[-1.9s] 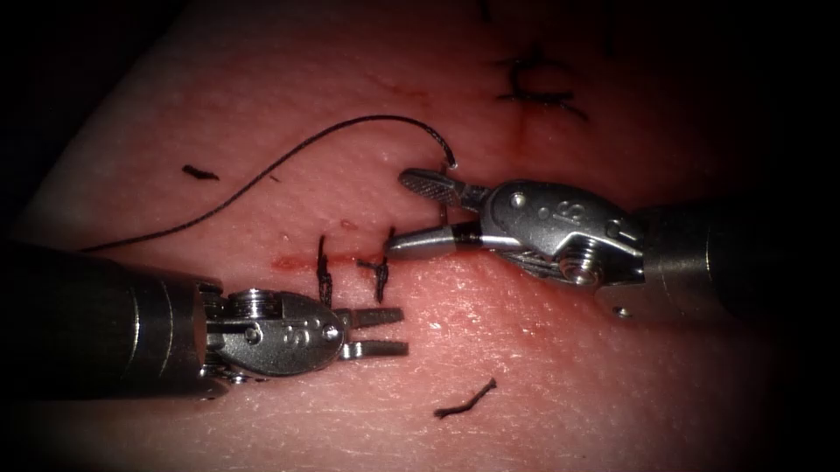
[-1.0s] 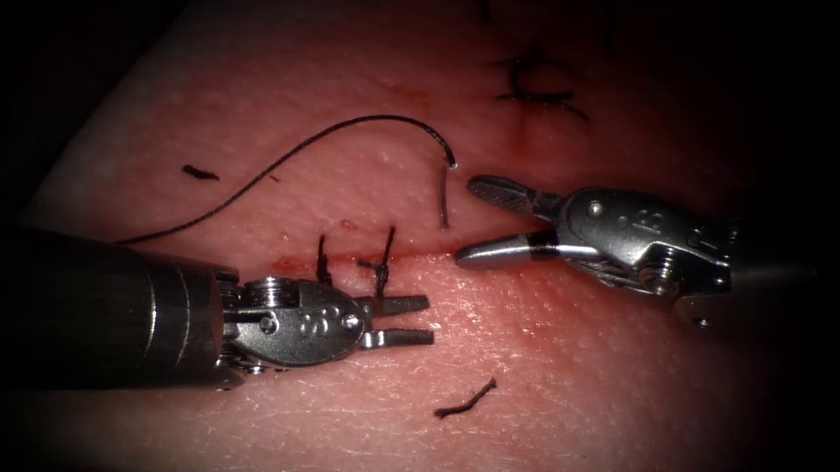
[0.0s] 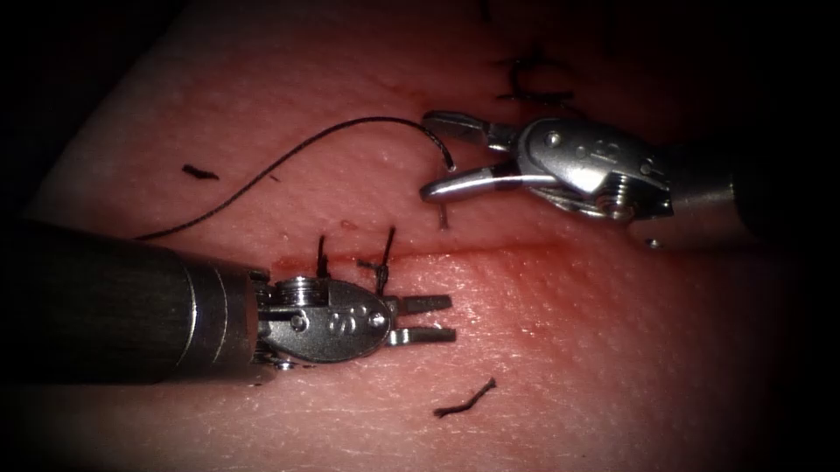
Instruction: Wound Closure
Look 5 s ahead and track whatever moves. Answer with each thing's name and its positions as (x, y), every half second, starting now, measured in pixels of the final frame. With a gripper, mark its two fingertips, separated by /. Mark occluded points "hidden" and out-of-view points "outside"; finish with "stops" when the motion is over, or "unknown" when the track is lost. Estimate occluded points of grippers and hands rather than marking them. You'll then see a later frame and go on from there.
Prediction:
curved suture needle: (445, 197) (445, 197) (443, 201) (440, 206) (439, 210) (444, 213) (447, 207) (450, 176) (447, 178) (433, 211) (413, 258)
black suture thread: (286, 157) (286, 157) (263, 172) (239, 186) (222, 197) (231, 195) (233, 186) (238, 167) (235, 168) (229, 190) (220, 222)
left gripper: (450, 302)/(455, 336) (451, 299)/(455, 332) (453, 312)/(457, 342) (454, 324)/(458, 352) (455, 334)/(459, 360) (454, 330)/(459, 356) (453, 329)/(458, 355) (449, 334)/(455, 362) (444, 336)/(450, 365) (440, 336)/(446, 366) (437, 336)/(442, 367)
right gripper: (423, 119)/(421, 194) (402, 144)/(406, 203) (401, 149)/(405, 196) (401, 155)/(404, 189) (401, 158)/(404, 183) (405, 155)/(406, 182) (409, 140)/(410, 168) (413, 104)/(413, 128) (410, 107)/(410, 131) (399, 143)/(398, 166) (383, 193)/(382, 215)

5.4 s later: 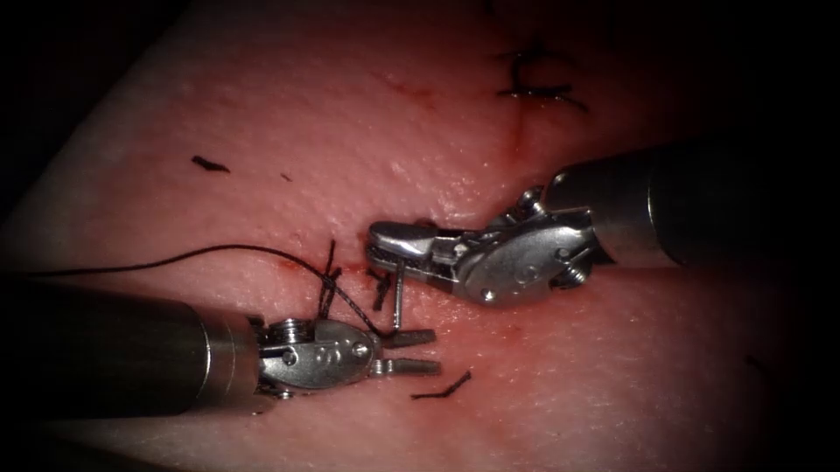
curved suture needle: (398, 296) (428, 300) (441, 296) (458, 252) (459, 254) (460, 256) (456, 256) (454, 252) (453, 250) (450, 233) (455, 222)
black suture thread: (214, 248) (241, 267) (252, 274) (262, 235) (262, 232) (262, 229) (258, 227) (253, 225) (253, 224) (245, 219) (243, 216)
left gripper: (434, 336)/(440, 367) (434, 333)/(440, 364) (433, 332)/(440, 363) (436, 291)/(442, 324) (465, 303)/(469, 325) (488, 312)/(489, 325) (484, 308)/(485, 321) (481, 309)/(482, 324) (478, 309)/(479, 324) (475, 312)/(476, 326) (472, 316)/(472, 330)
right gripper: (370, 233)/(369, 254) (400, 243)/(396, 262) (415, 241)/(409, 261) (424, 191)/(419, 214) (426, 194)/(421, 216) (427, 196)/(422, 217) (423, 194)/(419, 214) (422, 189)/(418, 210) (423, 184)/(419, 206) (423, 164)/(417, 185) (429, 161)/(424, 185)

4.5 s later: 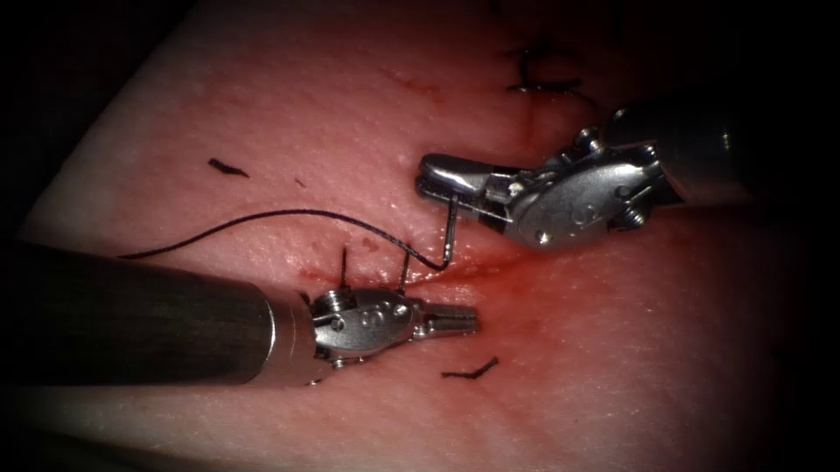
curved suture needle: (450, 233) (455, 222) (458, 210) (451, 220) (445, 241) (445, 267) (447, 271) (444, 265) (438, 273) (436, 300) (441, 287)
black suture thread: (245, 219) (243, 216) (240, 184) (236, 177) (235, 180) (238, 198) (241, 204) (239, 208) (235, 214) stops
left gripper: (475, 312)/(476, 326) (472, 316)/(472, 330) (468, 317)/(469, 333) (465, 318)/(466, 334) (464, 320)/(465, 335) (462, 319)/(463, 335) (459, 318)/(460, 333) (457, 319)/(458, 335) (454, 321)/(455, 337) (440, 329)/(440, 345) (401, 331)/(408, 383)
right gripper: (423, 164)/(417, 185) (429, 161)/(424, 185) (432, 138)/(428, 162) (421, 140)/(418, 164) (409, 162)/(407, 180) (409, 200)/(406, 217) (415, 187)/(416, 229) (414, 179)/(414, 212) (409, 195)/(406, 211) (407, 229)/(406, 266) (427, 212)/(425, 251)

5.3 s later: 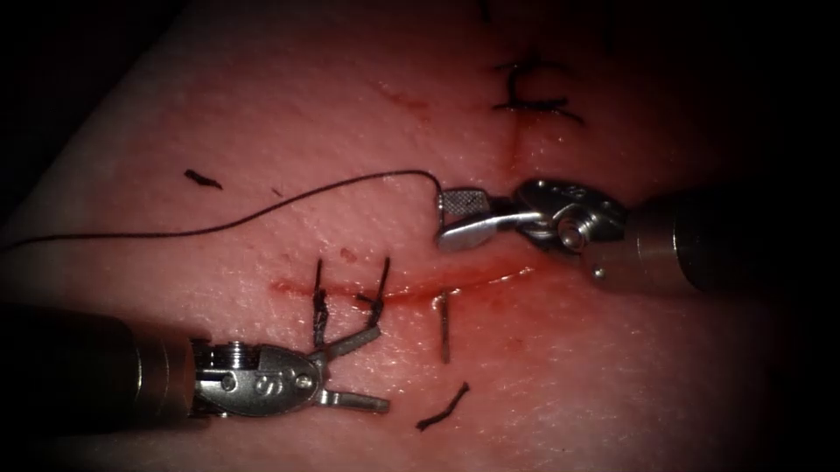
curved suture needle: (444, 279) (446, 274) (445, 273) (451, 272) (456, 274) (456, 276) (452, 276) (423, 230) (360, 117) (313, 49) (337, 160)
black suture thread: (239, 222) (241, 218) (243, 214) (250, 217) (263, 217) (275, 214) (296, 214) (318, 206) (341, 186) (363, 174) (379, 190)
left gripper: (378, 332)/(388, 406) (442, 324)/(448, 366) (450, 296)/(462, 361) (480, 315)/(483, 341) (489, 313)/(490, 340) (490, 314)/(488, 343) (486, 317)/(480, 352) (461, 265)/(455, 304) (402, 131)/(403, 172) (357, 53)/(363, 95) (361, 200)/(365, 236)
right gripper: (438, 202)/(437, 241) (432, 207)/(432, 246) (432, 207)/(432, 246) (442, 213)/(440, 254) (462, 221)/(462, 266) (479, 227)/(485, 281) (480, 230)/(488, 287) (478, 235)/(486, 294) (470, 241)/(475, 303) (464, 247)/(467, 310) (464, 249)/(466, 312)

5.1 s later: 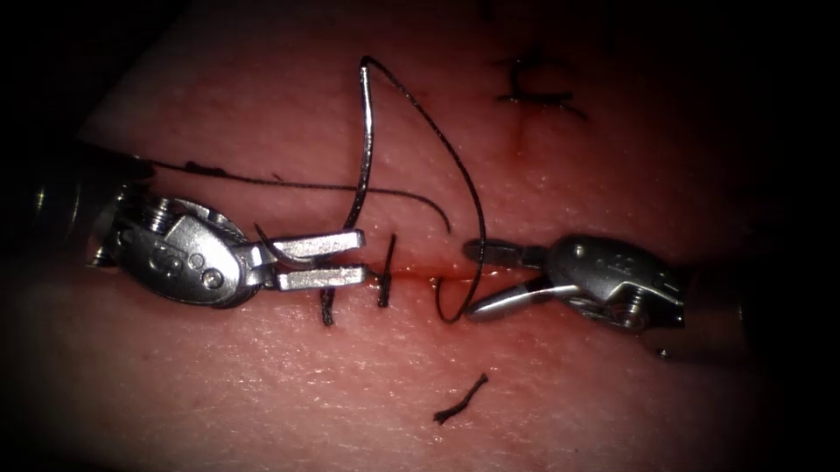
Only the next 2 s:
curved suture needle: (344, 190) (367, 224) (371, 217) (388, 188) (410, 186)
black suture thread: (383, 194) (392, 205) (393, 204) (399, 194) (411, 193)
left gripper: (362, 239)/(366, 274) (384, 293)/(384, 324) (389, 287)/(392, 317) (411, 253)/(414, 283) (437, 258)/(439, 288)
right gripper: (463, 249)/(466, 312) (476, 264)/(481, 332) (511, 264)/(515, 337) (544, 248)/(545, 331) (537, 220)/(535, 279)

